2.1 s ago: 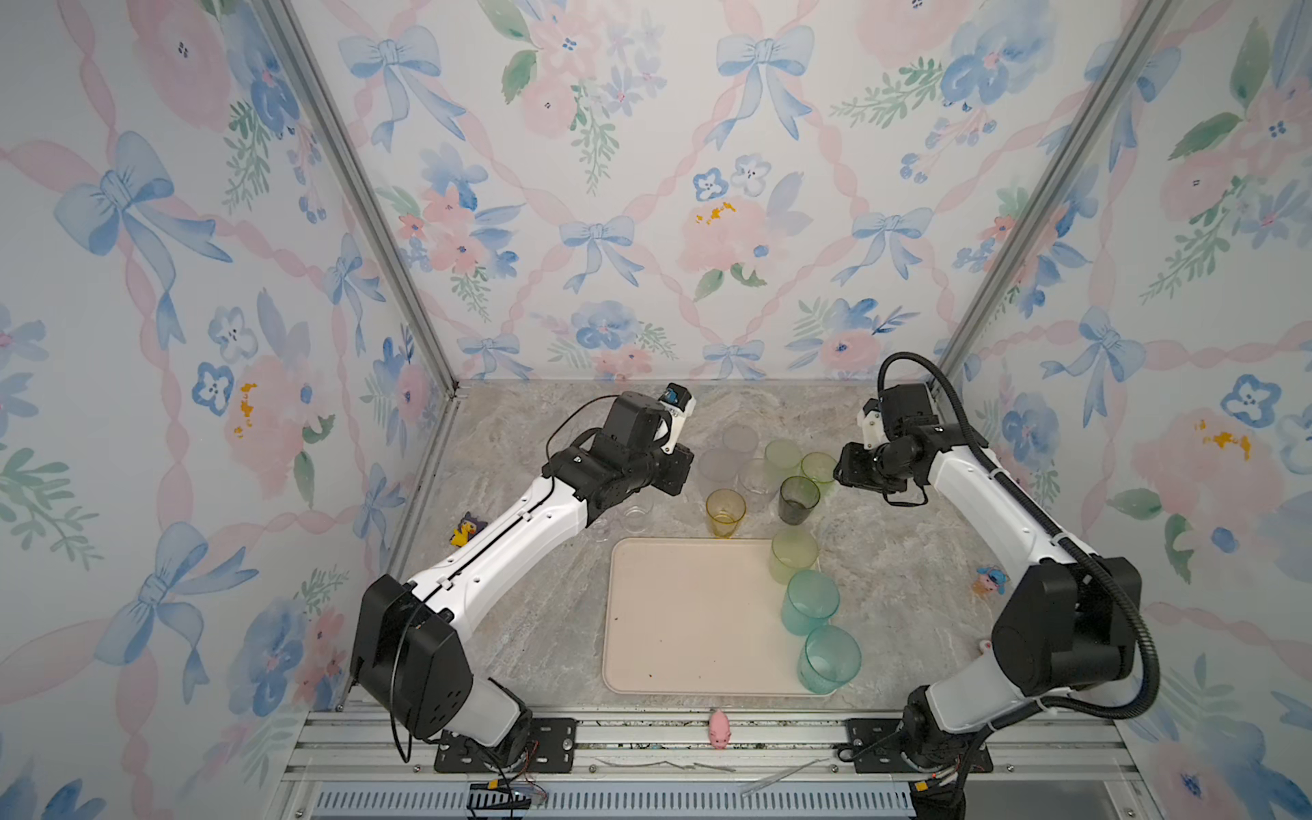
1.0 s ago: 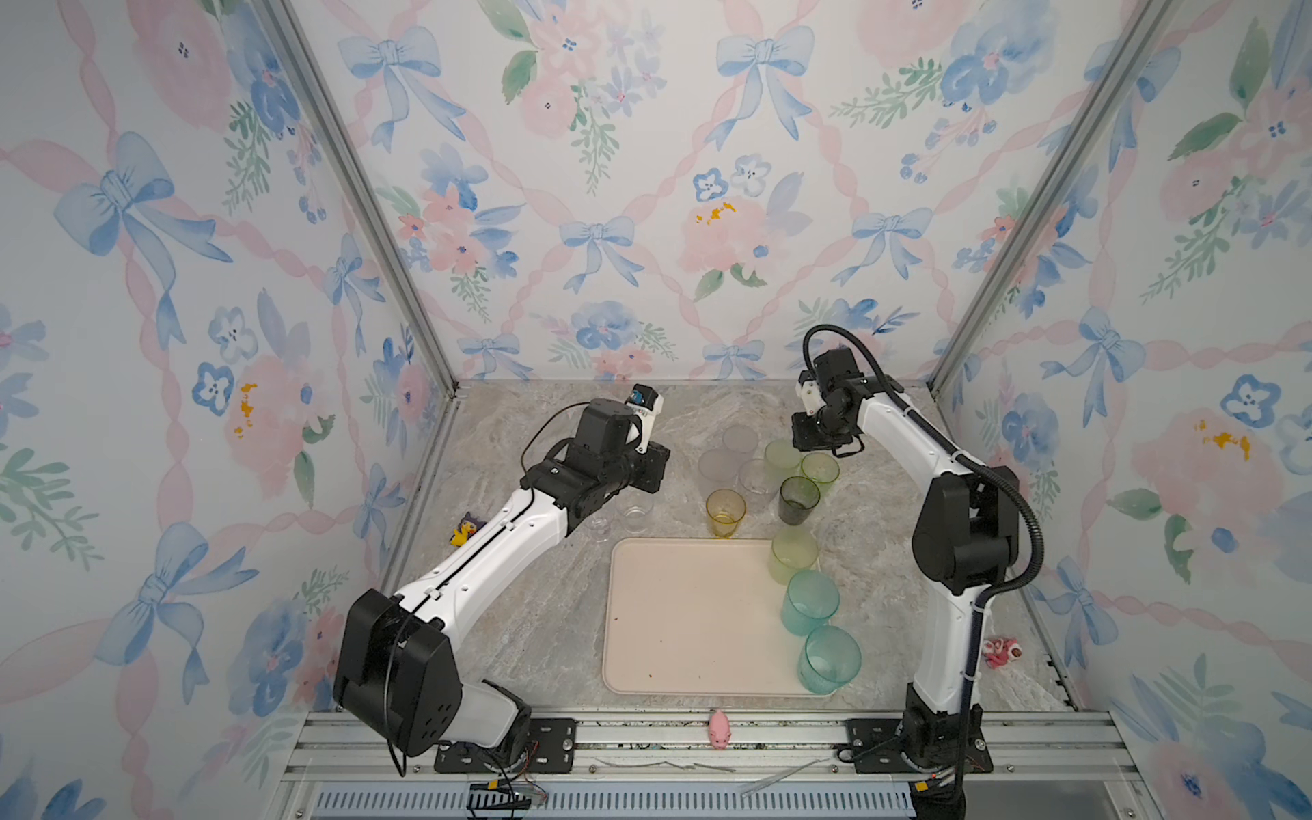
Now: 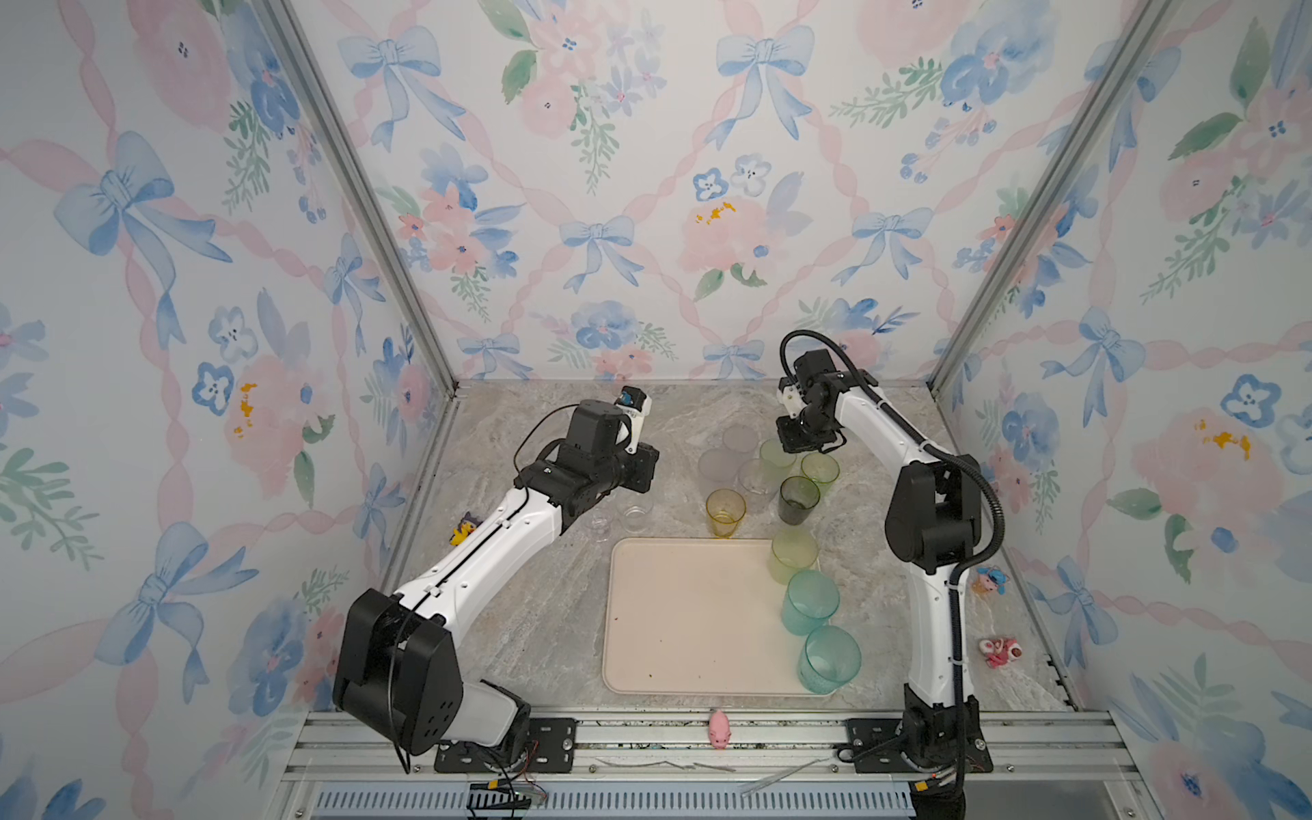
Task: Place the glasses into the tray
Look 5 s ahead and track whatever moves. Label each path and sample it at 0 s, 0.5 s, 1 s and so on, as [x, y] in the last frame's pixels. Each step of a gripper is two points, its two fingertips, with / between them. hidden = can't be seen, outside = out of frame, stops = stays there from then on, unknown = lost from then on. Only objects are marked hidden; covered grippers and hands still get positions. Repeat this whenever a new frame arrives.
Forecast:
pale green glass: [779, 459] [777, 457] [787, 435] [769, 459] [752, 533] [735, 556] stops
robot's left gripper: [646, 452]/[657, 455] [646, 452]/[657, 455] [647, 457]/[658, 460] [654, 471]/[665, 475] [654, 470]/[664, 474] [654, 476]/[665, 480] [654, 480]/[664, 483] [665, 493]/[675, 497] [663, 513]/[673, 517] [667, 549]/[675, 553] [684, 561]/[692, 564]
robot's right gripper: [783, 449]/[790, 448] [787, 451]/[789, 450] [801, 429]/[803, 429] [804, 416]/[805, 415] [766, 523]/[768, 521] [748, 544]/[749, 543] [743, 544]/[744, 543] [747, 543]/[748, 543] [745, 545]/[749, 541] [743, 543]/[757, 533] [779, 487]/[800, 478]

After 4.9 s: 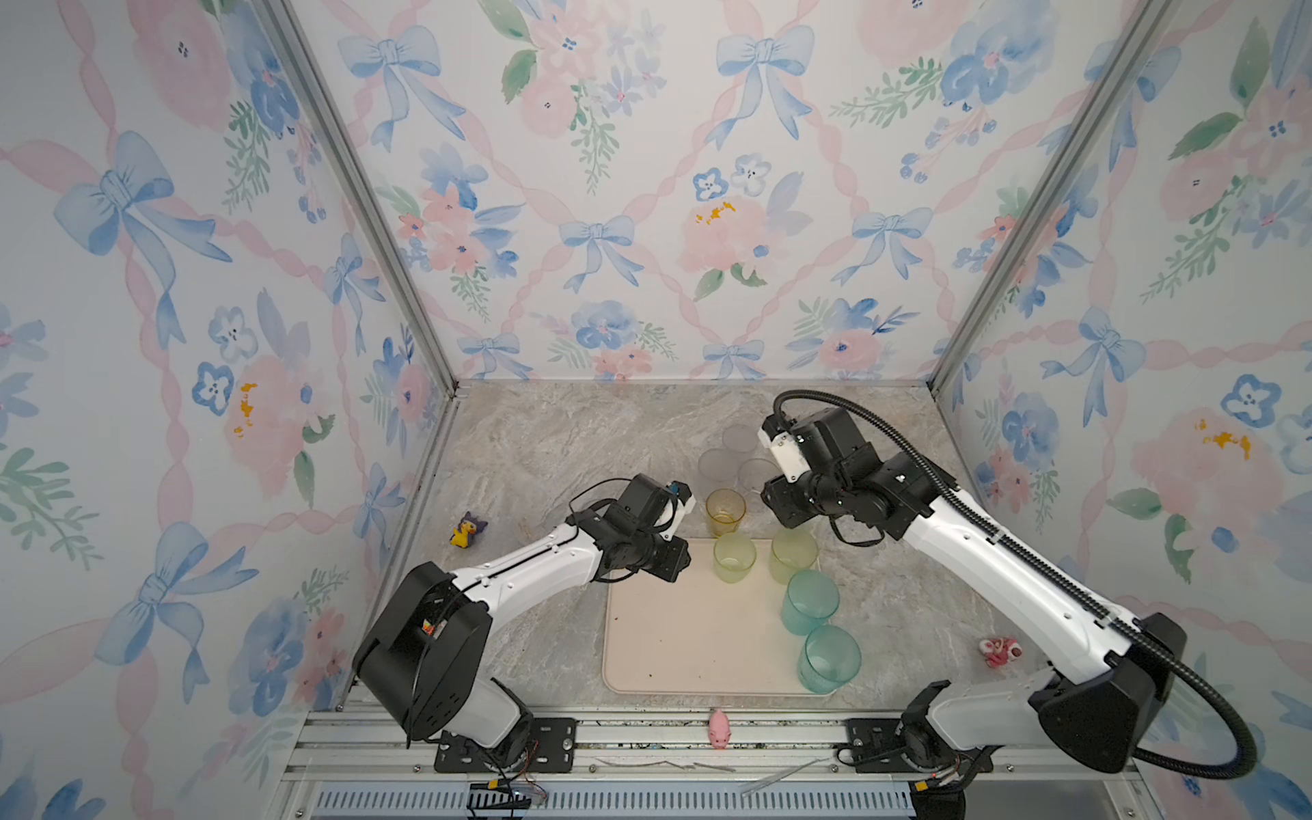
bright green glass: hidden [818, 474] [818, 474] [818, 474] [818, 474] [818, 474] [818, 474] [818, 474] [819, 473] [827, 458] [844, 425]
robot's left gripper: [681, 560]/[689, 563] [692, 563]/[699, 566] [703, 559]/[710, 562] [709, 558]/[716, 560] [715, 557]/[721, 560] [698, 542]/[706, 545] [664, 495]/[673, 498] [656, 494]/[666, 497] [653, 493]/[663, 495] [650, 497]/[660, 500] [643, 497]/[653, 499]
robot's right gripper: [764, 497]/[784, 487] [810, 481]/[831, 475] [824, 478]/[847, 474] [830, 477]/[852, 474] [838, 479]/[860, 477] [852, 480]/[870, 482] [834, 474]/[846, 476] [835, 465]/[846, 467] [834, 469]/[839, 470] [838, 470]/[839, 470] [869, 424]/[869, 424]

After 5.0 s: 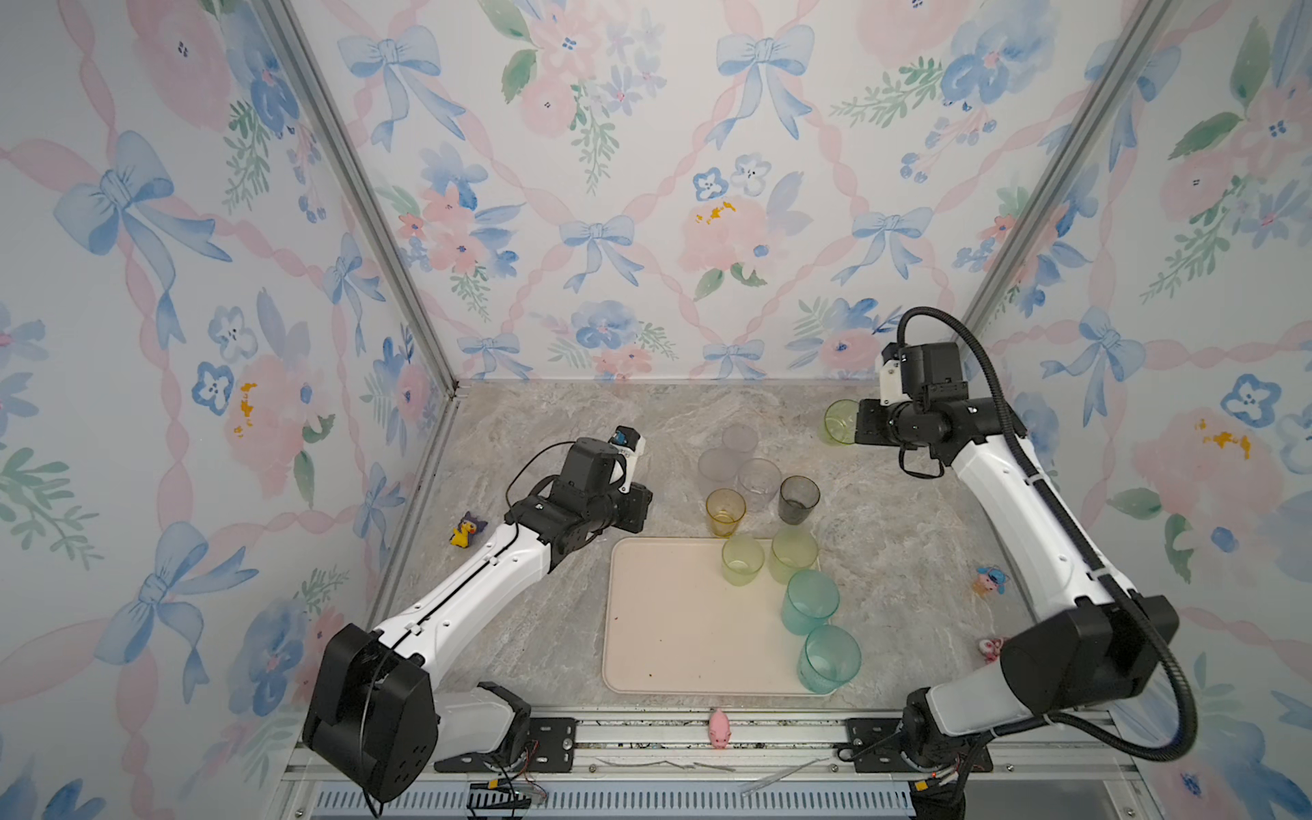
bright green glass: [845, 422] [720, 525] [691, 564] stops
robot's left gripper: [641, 495]/[650, 497] [614, 485]/[624, 486] [627, 516]/[636, 518] [645, 547]/[653, 549] [654, 561]/[662, 563] [657, 562]/[664, 564] [659, 566]/[667, 568] [668, 565]/[674, 567] [663, 559]/[672, 561] [647, 513]/[656, 515] [646, 510]/[655, 512]
robot's right gripper: [862, 423]/[863, 423] [735, 511]/[736, 511] [705, 551]/[705, 551] [707, 546]/[708, 546] [706, 544]/[706, 543] [705, 544]/[710, 540] [702, 538]/[715, 528] [739, 483]/[758, 475] [766, 471]/[782, 467] [747, 457]/[757, 454] [731, 468]/[743, 464]

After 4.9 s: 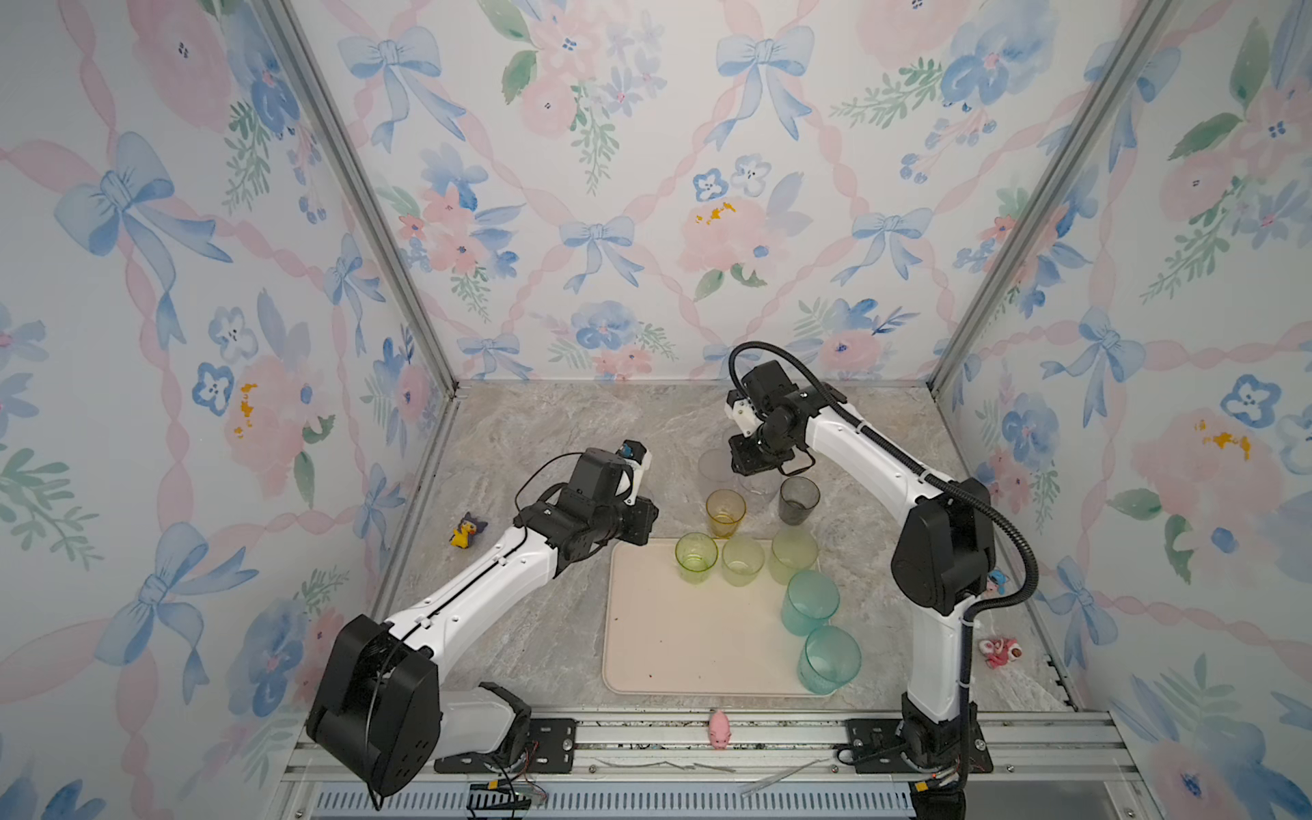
frosted glass: [718, 471] [718, 471] [717, 471] [715, 468] [709, 451] [727, 491] [746, 569] [746, 600] stops
robot's right gripper: [733, 468]/[745, 465] [729, 463]/[740, 459] [727, 465]/[734, 462] [728, 464]/[728, 464] [715, 447]/[716, 447] [744, 435]/[745, 434] [767, 560]/[768, 559] [758, 592]/[759, 591] [759, 592]/[760, 592] [766, 583]/[767, 583] [763, 583]/[767, 580]

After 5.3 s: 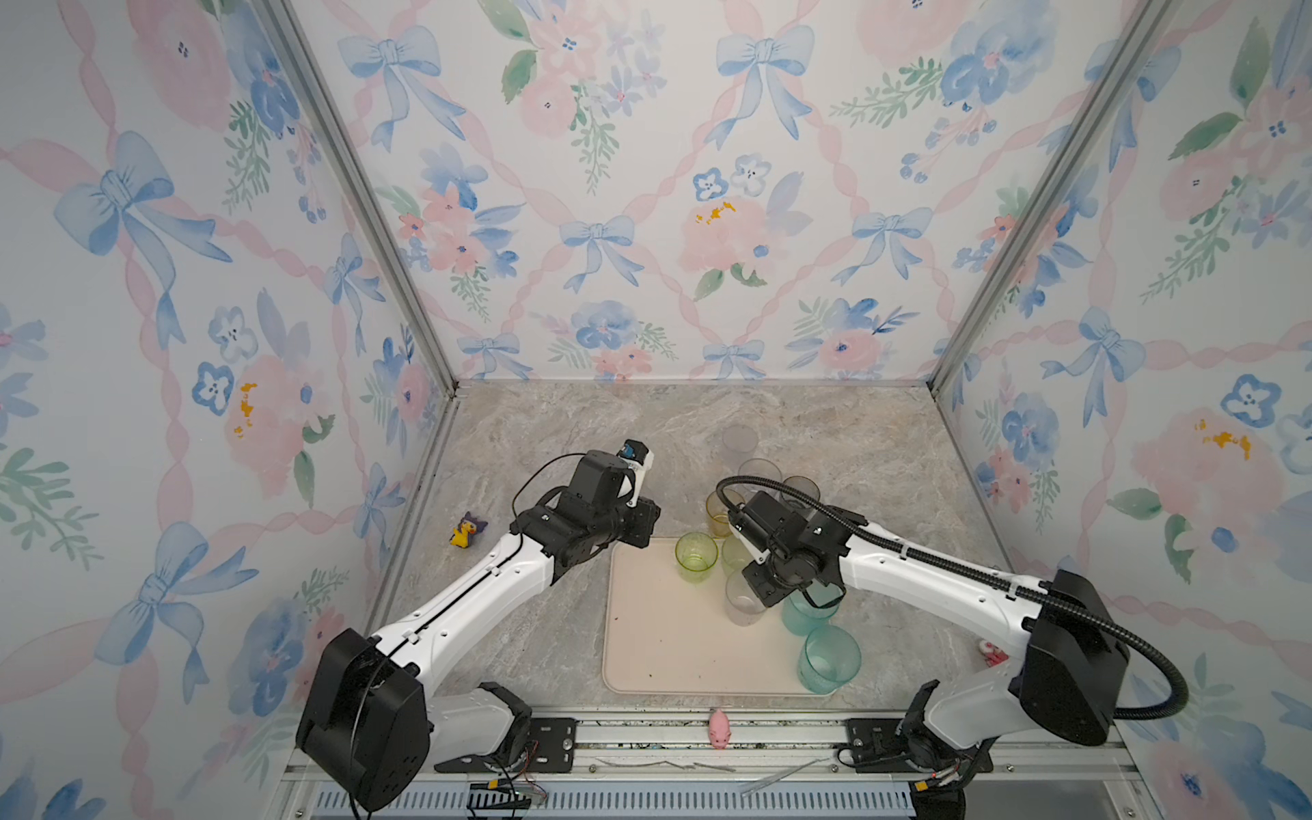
clear glass: [761, 484] [761, 484] [761, 484] [761, 484] [761, 484] [761, 484] [761, 484] [761, 483] [762, 479] [761, 467] [738, 439]
robot's left gripper: [647, 509]/[659, 513] [658, 500]/[670, 504] [712, 464]/[722, 468] [728, 471]/[739, 477] [738, 468]/[748, 473] [740, 469]/[749, 474] [744, 468]/[749, 471] [745, 471]/[746, 472] [747, 470]/[748, 470] [744, 453]/[745, 453] [727, 421]/[728, 421]
robot's right gripper: [760, 583]/[770, 576] [764, 532]/[787, 520] [836, 488]/[865, 484] [849, 495]/[877, 494] [855, 494]/[882, 494] [855, 496]/[881, 498] stops

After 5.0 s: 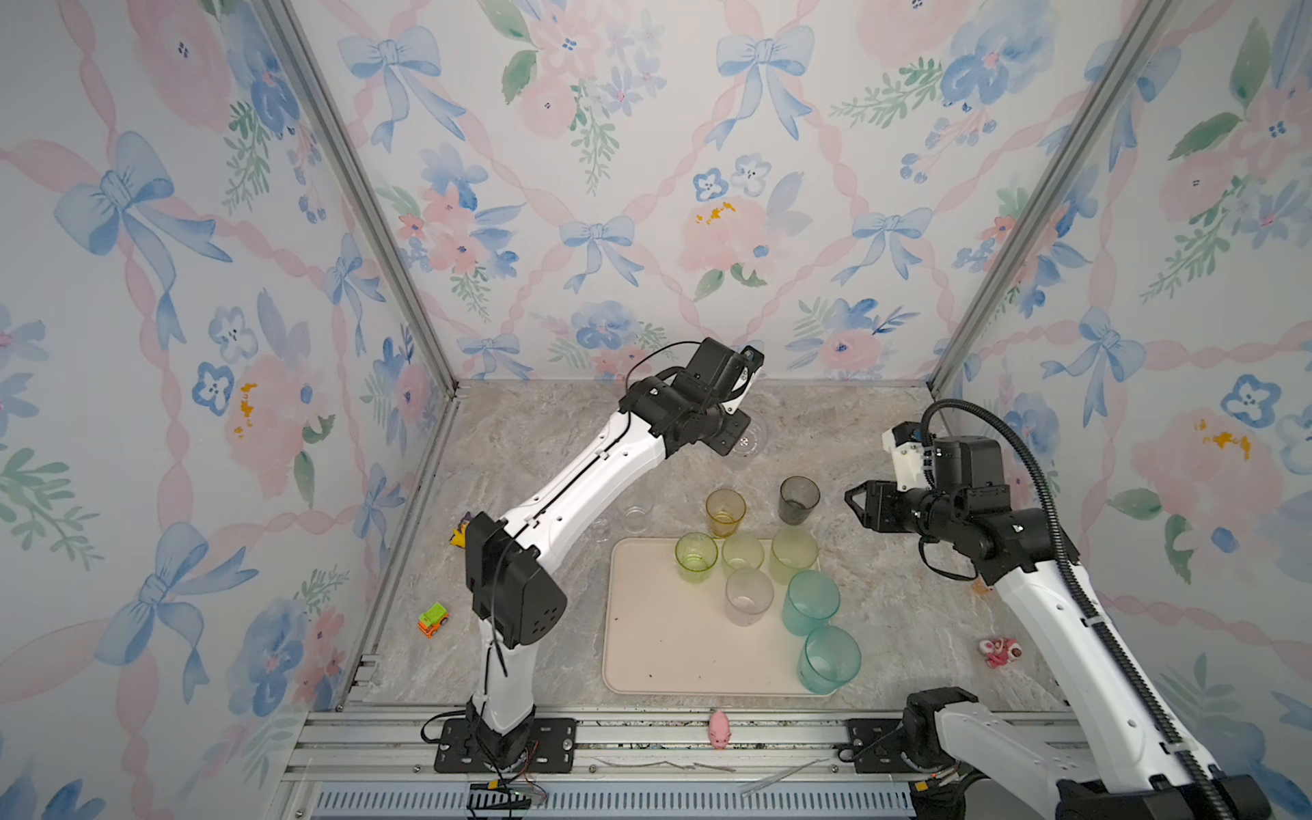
clear glass: [738, 439] [703, 547] [709, 644] [744, 654] [761, 650] stops
robot's left gripper: [727, 421]/[728, 421] [689, 524]/[690, 525] [692, 620]/[693, 621] [728, 633]/[729, 634] [746, 627]/[747, 628] [746, 633]/[747, 633] [745, 630]/[746, 631] [745, 626]/[746, 627] [744, 624]/[747, 628] [743, 620]/[752, 631] [742, 602]/[753, 615]

